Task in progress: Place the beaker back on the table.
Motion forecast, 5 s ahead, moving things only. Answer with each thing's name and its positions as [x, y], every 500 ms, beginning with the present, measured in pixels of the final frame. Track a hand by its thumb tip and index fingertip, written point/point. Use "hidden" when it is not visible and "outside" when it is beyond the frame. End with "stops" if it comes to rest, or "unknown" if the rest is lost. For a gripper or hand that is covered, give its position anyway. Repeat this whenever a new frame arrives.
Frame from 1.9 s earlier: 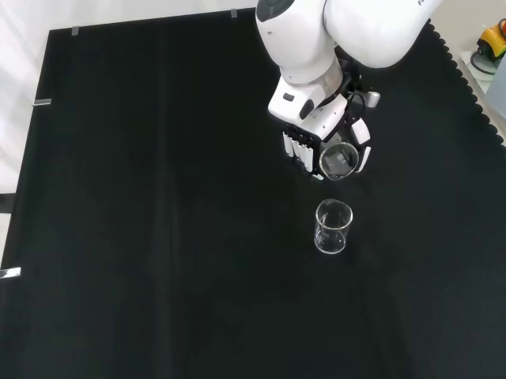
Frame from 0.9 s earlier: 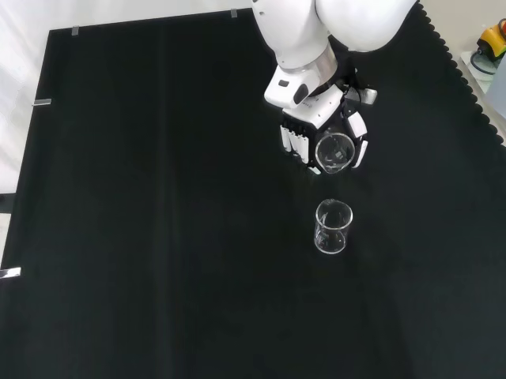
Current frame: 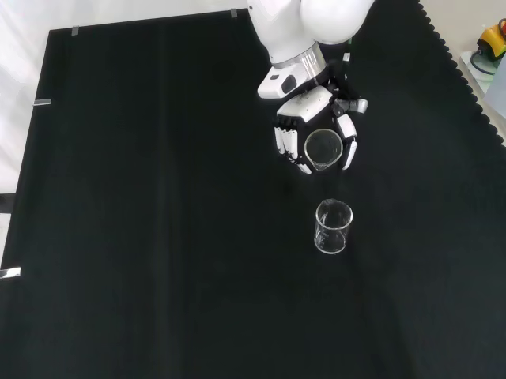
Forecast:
clear glass beaker: [323, 150] [317, 154] [312, 152] [309, 156] [308, 159] [308, 162] [308, 166] [306, 169] [305, 172] stops
five-fingered robot hand: [343, 169]/[310, 173] [336, 173]/[304, 175] [330, 171]/[299, 171] [328, 173]/[297, 174] [327, 176]/[296, 177] [327, 178]/[297, 180] [326, 182]/[296, 184] [324, 186]/[295, 187] [321, 190]/[294, 190] stops

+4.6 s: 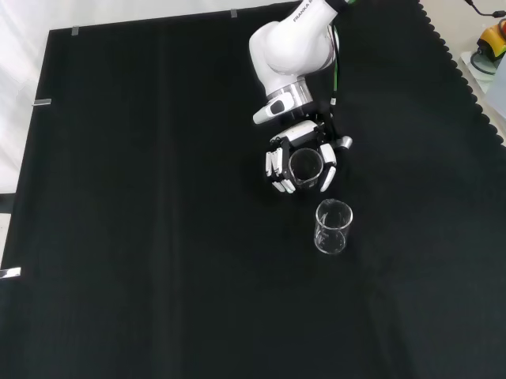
five-fingered robot hand: [321, 190]/[295, 190] [320, 192]/[294, 192] [320, 194]/[293, 193] [319, 195]/[294, 194] [319, 195]/[294, 194] [318, 196]/[296, 194] [318, 197]/[298, 194] [317, 197]/[299, 195] [316, 199]/[298, 197] [315, 201]/[297, 200] [312, 198]/[295, 199]

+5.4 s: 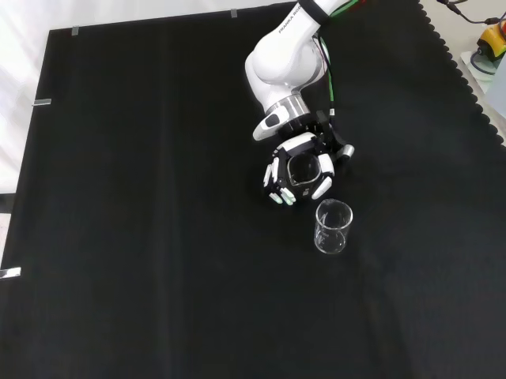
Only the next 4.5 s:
five-fingered robot hand: [312, 198]/[296, 200] [314, 192]/[292, 196] [317, 188]/[285, 196] [318, 190]/[281, 199] [319, 190]/[272, 198] [322, 188]/[269, 196] [324, 189]/[262, 196] [328, 186]/[263, 193] [332, 179]/[266, 183] [339, 167]/[273, 169]

